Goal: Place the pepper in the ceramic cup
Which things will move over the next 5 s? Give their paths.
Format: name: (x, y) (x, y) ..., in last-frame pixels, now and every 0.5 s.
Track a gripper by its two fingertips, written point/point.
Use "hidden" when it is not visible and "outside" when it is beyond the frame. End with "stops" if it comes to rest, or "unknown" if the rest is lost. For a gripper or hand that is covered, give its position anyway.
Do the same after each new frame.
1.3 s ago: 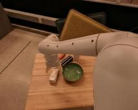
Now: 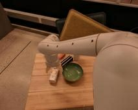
robot's right gripper: (48, 73)/(62, 71) (48, 73)/(62, 71) (47, 67)/(60, 66) (55, 50)/(67, 53) (55, 50)/(67, 53) (51, 50)/(63, 53) (55, 51)/(66, 54) (61, 51)/(71, 54) (63, 51)/(73, 54) (58, 54)/(68, 56) (58, 56)/(67, 56)

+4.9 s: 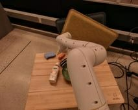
red-orange pepper: (62, 56) (62, 56) (63, 56) (64, 50) (67, 47) (73, 45) (76, 45) (76, 48) (75, 50) stops
robot's right gripper: (58, 56)/(67, 57) (57, 56)/(66, 57) (61, 57)/(65, 58) (63, 54)/(65, 54) (66, 43)/(67, 43) (71, 41)/(72, 41) (78, 47)/(79, 47) (79, 49)/(81, 50) (76, 50)/(77, 51) (74, 50)/(79, 51) (71, 50)/(81, 52)

